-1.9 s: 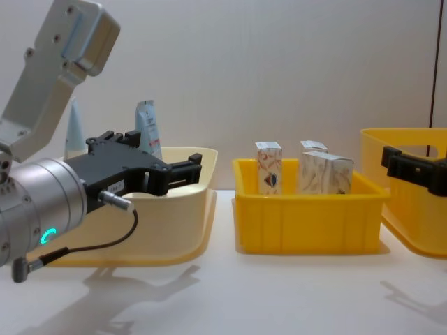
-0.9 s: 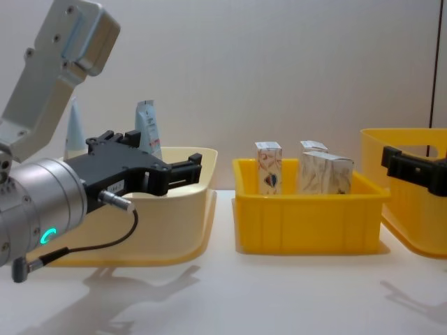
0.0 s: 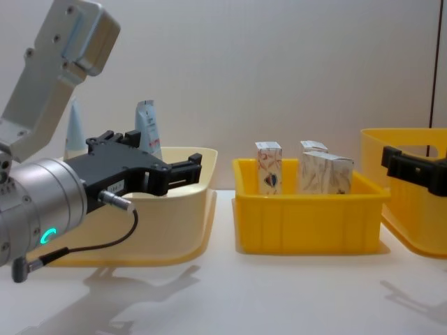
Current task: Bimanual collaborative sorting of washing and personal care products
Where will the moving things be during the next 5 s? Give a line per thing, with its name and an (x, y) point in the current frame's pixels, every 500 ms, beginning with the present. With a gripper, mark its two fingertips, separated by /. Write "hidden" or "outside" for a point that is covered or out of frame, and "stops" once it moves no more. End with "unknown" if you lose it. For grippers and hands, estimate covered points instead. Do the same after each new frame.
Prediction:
blue and white tube: (149, 167) (149, 167) (149, 167) (149, 167) (149, 167) (149, 167) (149, 167) (148, 154) (152, 108) (179, 59) (222, 50)
left gripper: (134, 138)/(197, 165) (125, 133)/(188, 155) (110, 125)/(175, 139) (110, 134)/(172, 143) (114, 140)/(171, 146) (123, 141)/(172, 146) (138, 142)/(164, 146) (144, 130)/(157, 132) (144, 86)/(158, 86) (168, 31)/(183, 28) (211, 17)/(225, 13)

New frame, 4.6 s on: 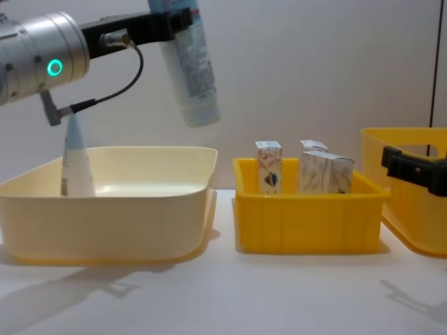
blue and white tube: (185, 50) (231, 51) (277, 51) (298, 52) (303, 54) (304, 54) (304, 54) (303, 54) (300, 53) (327, 52) (393, 50)
left gripper: (174, 21)/(189, 17) (220, 16)/(235, 12) (266, 10)/(281, 7) (288, 9)/(302, 7) (293, 11)/(308, 8) (294, 11)/(309, 8) (295, 11)/(309, 8) (295, 11)/(309, 8) (288, 11)/(316, 8) (275, 10)/(328, 6) (274, 10)/(329, 5)
right gripper: (387, 157)/(446, 149) (385, 154)/(446, 146) (384, 151)/(446, 143) (364, 135)/(428, 128) (332, 112)/(397, 105) (303, 110)/(370, 97) (279, 106)/(345, 89) (277, 96)/(328, 81) (279, 92)/(320, 81) (307, 94)/(346, 83) (375, 92)/(402, 82)

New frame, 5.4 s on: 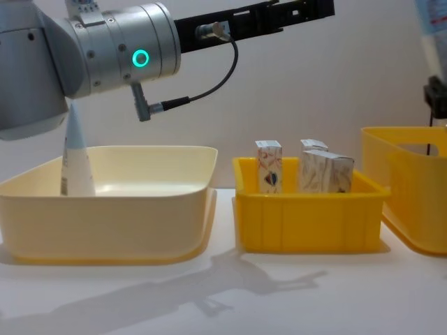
left gripper: (272, 10)/(331, 5) (272, 10)/(331, 5) (272, 10)/(331, 5) (272, 10)/(331, 5) (268, 18)/(326, 13) (256, 37)/(314, 35) (244, 55)/(301, 56) (212, 86)/(270, 95) (168, 121)/(228, 141) (138, 136)/(199, 163) (135, 138)/(197, 165)
right gripper: (429, 91)/(446, 82) outside outside outside outside outside (431, 77)/(446, 73) (418, 101)/(446, 97) (397, 138)/(446, 132) (386, 157)/(446, 149) (379, 157)/(443, 149)

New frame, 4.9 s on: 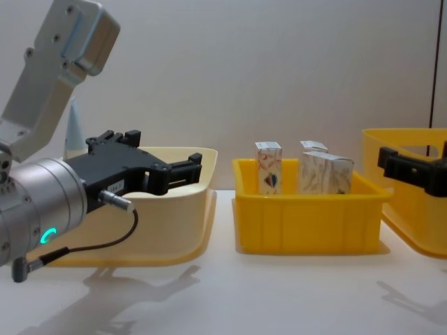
white patterned soap box: (326, 194) (326, 194) (326, 194) (326, 194) (326, 194) (326, 194) (326, 194) (326, 194) (324, 190) (327, 171) (330, 151)
right gripper: (383, 158)/(446, 150) (365, 154)/(427, 144) (345, 149)/(403, 140) (324, 154)/(379, 144) (311, 157)/(365, 148) (313, 158)/(366, 149) (310, 161)/(363, 152) (300, 165)/(350, 157) (304, 162)/(340, 155) (312, 143)/(344, 137) (319, 124)/(348, 118)

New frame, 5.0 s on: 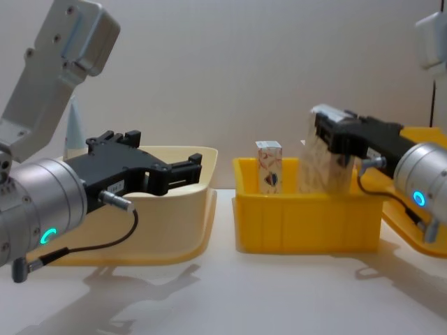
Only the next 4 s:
white patterned soap box: (330, 151) (377, 95) (425, 39) (438, 54) (442, 86) (445, 118) (442, 177) hidden hidden
right gripper: (319, 124)/(348, 118) (377, 67)/(393, 64) (435, 11)/(438, 11) outside outside outside (431, 130)/(446, 126) (423, 135)/(446, 131) (422, 115)/(446, 111)

